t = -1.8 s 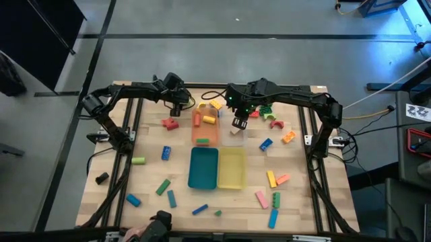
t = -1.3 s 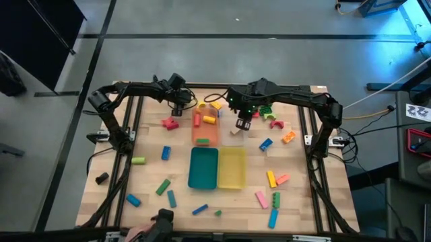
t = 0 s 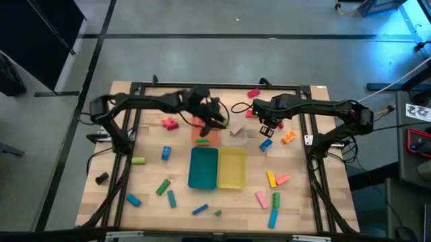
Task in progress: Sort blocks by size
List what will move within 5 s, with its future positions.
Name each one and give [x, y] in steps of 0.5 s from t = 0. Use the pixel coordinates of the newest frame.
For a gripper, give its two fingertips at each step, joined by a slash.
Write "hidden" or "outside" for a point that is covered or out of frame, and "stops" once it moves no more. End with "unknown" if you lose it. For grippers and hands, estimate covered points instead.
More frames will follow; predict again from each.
blue studded brick: [266, 144] [266, 144] [266, 144] [266, 144] [266, 144] hidden hidden hidden hidden [247, 146] [234, 154]
robot's left gripper: [227, 124]/[226, 127] [233, 122]/[232, 126] [231, 115]/[231, 124] [207, 103]/[208, 111] [196, 88]/[200, 96] [197, 89]/[200, 97] [197, 90]/[200, 97] [196, 90]/[199, 98] [188, 90]/[191, 97] [172, 97]/[175, 105] [169, 100]/[173, 107]
robot's right gripper: [270, 122]/[272, 118] [268, 121]/[270, 117] [265, 124]/[269, 116] [266, 144]/[265, 136] [265, 148]/[263, 140] [266, 147]/[263, 139] [270, 148]/[267, 141] [269, 152]/[265, 144] [262, 153]/[261, 148] [242, 148]/[240, 142] [234, 163]/[230, 156]

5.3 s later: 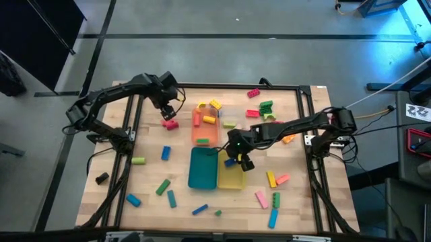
red arch block: [168, 122] [168, 122] [169, 121] [169, 121] [169, 121] [169, 121] [170, 120] [170, 120] [173, 117] [191, 97] [221, 117]
robot's left gripper: [165, 107]/[169, 114] [162, 116]/[165, 123] [161, 119]/[164, 126] [161, 119]/[164, 126] [161, 122]/[163, 126] [161, 119]/[164, 125] [164, 117]/[167, 123] [165, 118]/[167, 122] [169, 115]/[171, 118] [188, 98]/[190, 102] [221, 117]/[222, 121]
robot's right gripper: [231, 161]/[228, 153] [231, 161]/[228, 153] [231, 161]/[228, 153] [232, 161]/[229, 153] [235, 159]/[232, 151] [235, 159]/[232, 151] [236, 159]/[233, 151] [240, 158]/[236, 150] [245, 148]/[242, 140] [259, 135]/[259, 127] [266, 119]/[268, 111]

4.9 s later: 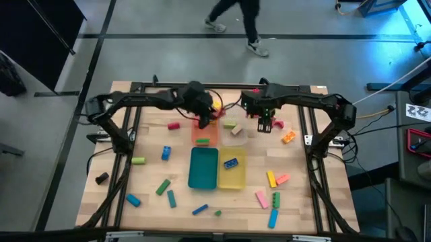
red arch block: [218, 114] [232, 126] stops
red arch block: [277, 124] [277, 124] [277, 124] hidden hidden hidden [244, 122] [229, 132] [227, 135] stops
robot's left gripper: [216, 113]/[217, 117] [230, 124]/[230, 130] [224, 120]/[224, 129] [218, 119]/[218, 127] [214, 118]/[214, 127] [194, 107]/[194, 116] [176, 111]/[177, 120] [174, 113]/[175, 121] [173, 116]/[175, 124] [171, 121]/[173, 129] [172, 123]/[173, 127]
robot's right gripper: [265, 121]/[266, 113] [267, 117]/[269, 109] [274, 123]/[276, 116] [278, 126]/[280, 119] [279, 128]/[280, 127] [279, 129]/[280, 128] [243, 122]/[243, 120] [231, 120]/[232, 116] [232, 120]/[232, 115] [232, 120]/[232, 116] [241, 122]/[242, 118]

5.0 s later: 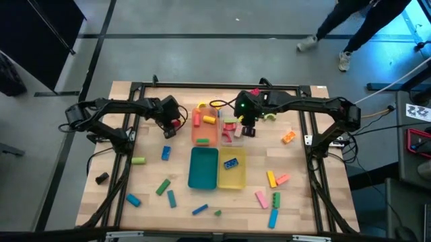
red cylinder block: [174, 123] [182, 112] [199, 124] [213, 133] stops
red studded brick: hidden [252, 114] [252, 114] [252, 114] [252, 114] [252, 114] [252, 114] [246, 120] [240, 126] [234, 132] hidden
robot's left gripper: [172, 123]/[173, 127] [179, 111]/[180, 116] [199, 115]/[201, 120] [202, 122]/[203, 128] [194, 115]/[195, 121] [189, 114]/[190, 119] [189, 114]/[189, 120] [189, 114]/[189, 120] [189, 114]/[189, 120] [188, 116]/[188, 122] [169, 134]/[170, 140]
robot's right gripper: [241, 122]/[242, 118] [260, 115]/[261, 110] [260, 103]/[262, 99] [256, 102]/[258, 98] [252, 98]/[256, 92] [250, 108]/[252, 100] [251, 116]/[252, 109] [254, 116]/[254, 111] [255, 112]/[256, 107] [243, 139]/[242, 133] [232, 166]/[229, 159]

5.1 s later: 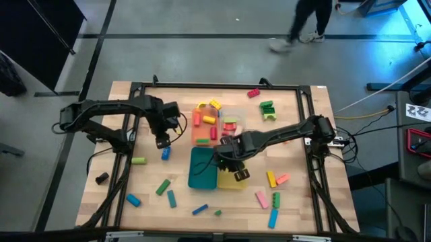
robot's left gripper: [164, 137]/[165, 142] [162, 140]/[165, 144] [162, 136]/[167, 140] [157, 143]/[163, 146] [164, 147]/[169, 150] [168, 149]/[173, 152] [169, 151]/[173, 155] [169, 152]/[172, 156] stops
robot's right gripper: [230, 165]/[227, 159] [229, 166]/[226, 155] [230, 165]/[228, 155] [244, 161]/[241, 151] stops

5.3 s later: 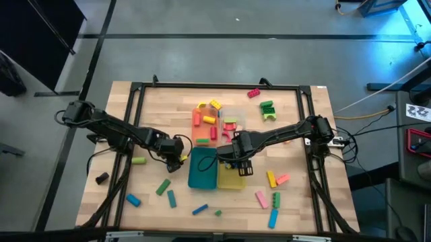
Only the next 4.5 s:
blue studded brick: hidden hidden hidden hidden [172, 151] [171, 151] [172, 150] [190, 144] [214, 149] [226, 155]
robot's left gripper: [176, 155]/[178, 160] [177, 156]/[178, 158] [177, 153]/[177, 153] [169, 152]/[170, 155] [168, 148]/[170, 157] [169, 147]/[170, 155] [170, 148]/[170, 153] [185, 141]/[185, 147] [217, 146]/[217, 153] [228, 152]/[228, 160]
robot's right gripper: [242, 161]/[240, 150] [242, 161]/[241, 150] [242, 161]/[241, 150] [242, 161]/[241, 150] [245, 159]/[244, 148] [254, 141]/[256, 129] [266, 145]/[271, 136] [265, 139]/[275, 133] [269, 139]/[280, 138] [281, 135]/[292, 138]

